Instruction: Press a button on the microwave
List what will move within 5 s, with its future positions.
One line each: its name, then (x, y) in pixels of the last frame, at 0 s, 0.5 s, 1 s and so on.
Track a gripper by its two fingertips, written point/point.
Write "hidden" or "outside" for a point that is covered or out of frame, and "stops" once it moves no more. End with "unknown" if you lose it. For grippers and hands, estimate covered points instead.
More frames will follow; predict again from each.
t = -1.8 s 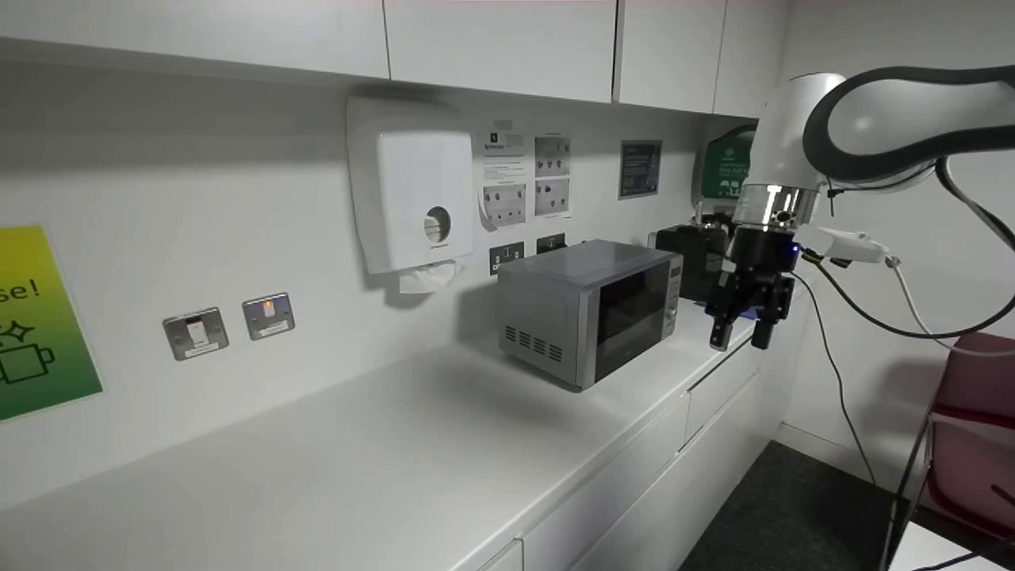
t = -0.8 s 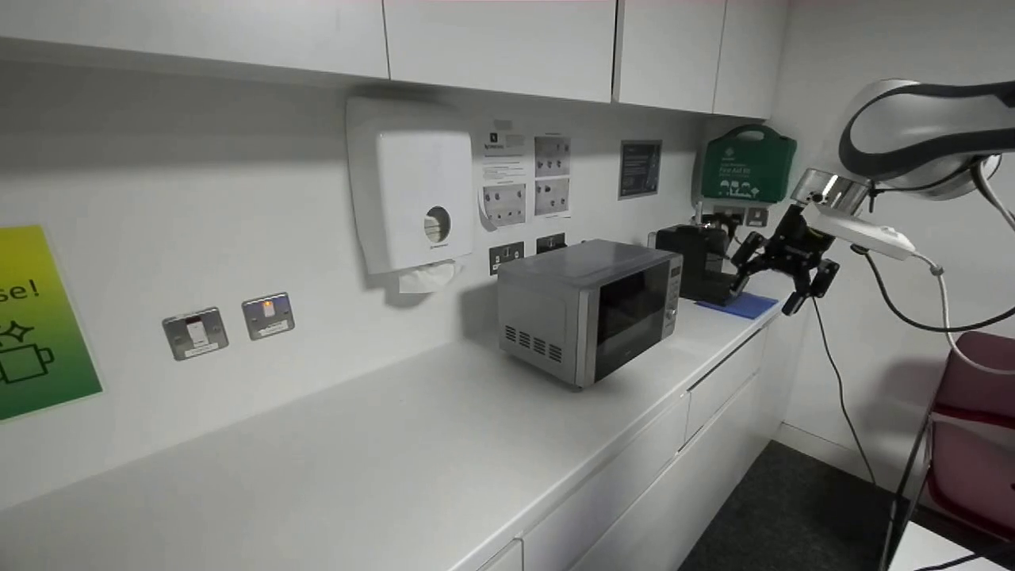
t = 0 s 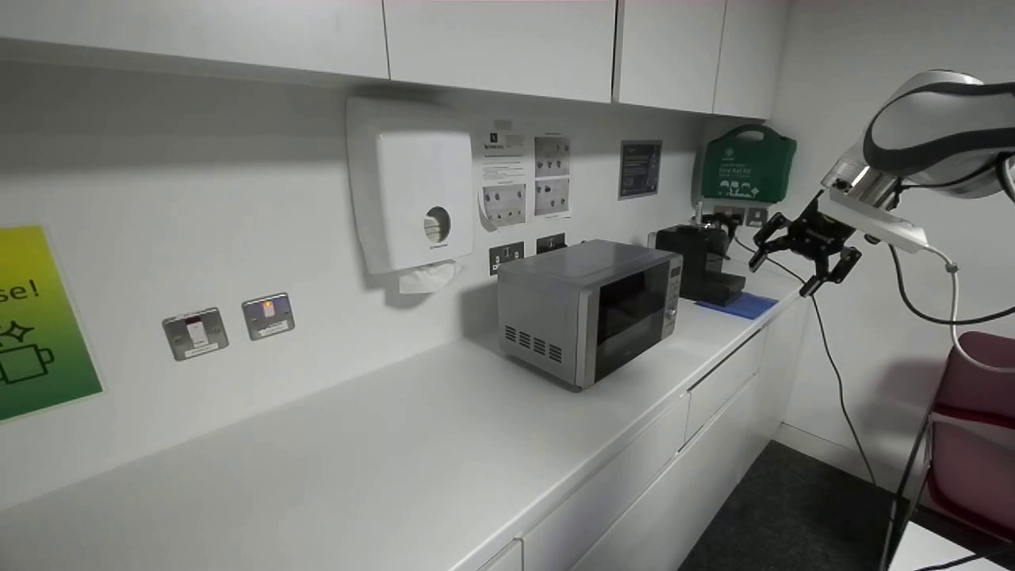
gripper: (799, 294)/(752, 272) (784, 289)/(745, 262) (780, 295)/(753, 264) (765, 292)/(742, 261) (766, 301)/(742, 270) (765, 303)/(740, 273) (747, 305)/(731, 273) (733, 309)/(719, 279) (728, 318)/(710, 291) (725, 301)/(715, 271) (714, 301)/(707, 272)

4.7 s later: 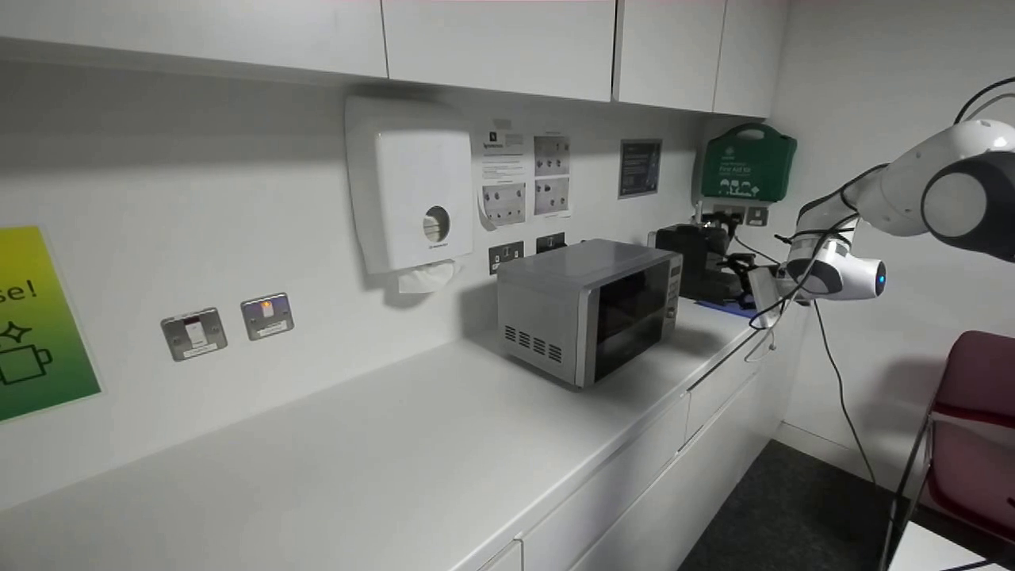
gripper: (724, 300)/(716, 270) (708, 299)/(702, 277) (699, 293)/(698, 288) (697, 293)/(697, 293) (694, 293)/(694, 293) (692, 294)/(692, 294) (691, 295)/(691, 295) (691, 295)/(691, 295) (689, 303)/(689, 303) (678, 303)/(678, 303) (672, 302)/(672, 302)

